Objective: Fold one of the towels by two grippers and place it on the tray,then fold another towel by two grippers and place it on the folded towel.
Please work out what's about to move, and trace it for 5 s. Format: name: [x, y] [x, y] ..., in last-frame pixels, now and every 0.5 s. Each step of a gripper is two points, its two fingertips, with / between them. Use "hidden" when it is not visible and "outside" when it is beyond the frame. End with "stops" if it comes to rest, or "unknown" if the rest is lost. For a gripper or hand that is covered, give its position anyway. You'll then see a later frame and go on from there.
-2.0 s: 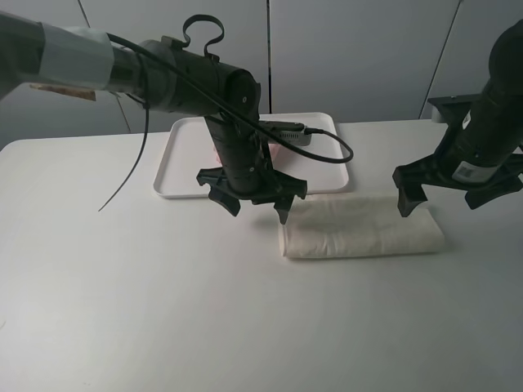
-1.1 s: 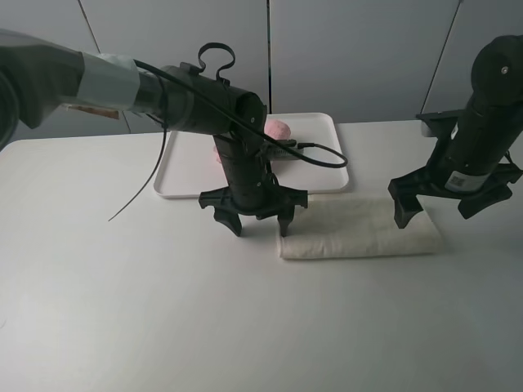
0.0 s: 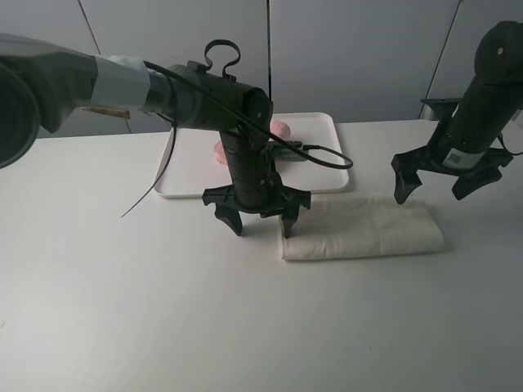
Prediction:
cream white towel: [360, 228] [360, 228] [360, 229] [359, 229] [358, 229] [358, 229] [356, 230] [341, 226] [328, 221] [320, 223] [315, 223]
right gripper: [400, 203]/[458, 199] [400, 210]/[453, 207] [401, 217]/[448, 214] [401, 223]/[441, 220] [400, 223]/[426, 220] [398, 224]/[411, 220] [398, 218]/[402, 216] [364, 200]/[369, 200] [339, 191]/[343, 192] [326, 198]/[330, 201] [315, 191]/[319, 195]

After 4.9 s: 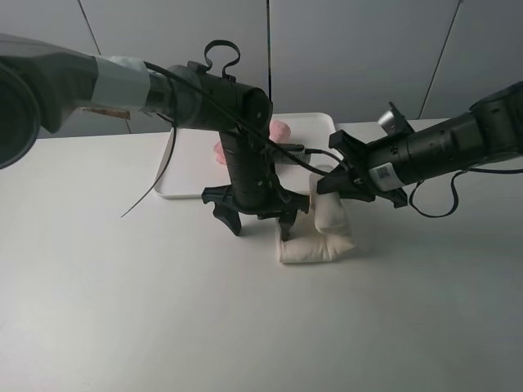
cream white towel: [315, 222] [313, 225] [312, 225] [310, 222] [309, 226] [309, 226] [309, 225] [309, 226] [309, 226] [282, 201] [251, 171]
left gripper: [237, 235]/[284, 241] [241, 238]/[288, 241] [239, 231]/[286, 231] [224, 182]/[273, 181] [211, 149]/[259, 148] [211, 142]/[255, 145] [202, 132]/[245, 140] [194, 126]/[237, 136] [187, 122]/[230, 132] [169, 106]/[212, 113] [148, 89]/[193, 91]
right gripper: [317, 190]/[320, 194] [307, 197]/[311, 201] [300, 199]/[303, 203] [297, 195]/[301, 200] [275, 178]/[306, 201] [303, 177]/[349, 193] [307, 197]/[353, 207] [308, 207]/[350, 215] [311, 215]/[348, 220] [287, 188]/[311, 192] [258, 154]/[267, 158]

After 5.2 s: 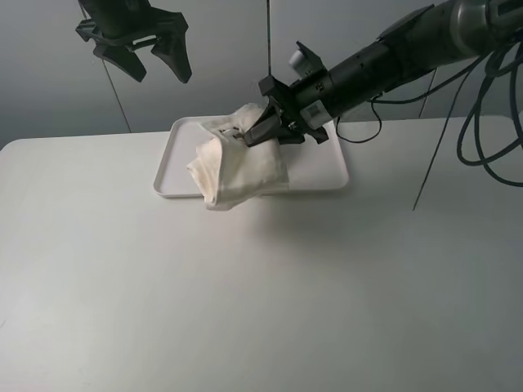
cream white towel: [238, 158] [207, 117] [231, 117] [246, 125] [249, 128] stops
left gripper: [140, 82]/[185, 82] [143, 81]/[187, 82] [143, 81]/[187, 82] [143, 81]/[187, 82] [143, 81]/[187, 82] [68, 82]/[113, 81] [0, 83]/[47, 81] outside outside outside outside
right gripper: [246, 140]/[249, 145] [216, 100]/[219, 104] [241, 104]/[243, 107] [256, 116]/[259, 119] [252, 111]/[281, 126] [303, 84]/[352, 85] [350, 61]/[409, 47] outside outside outside outside

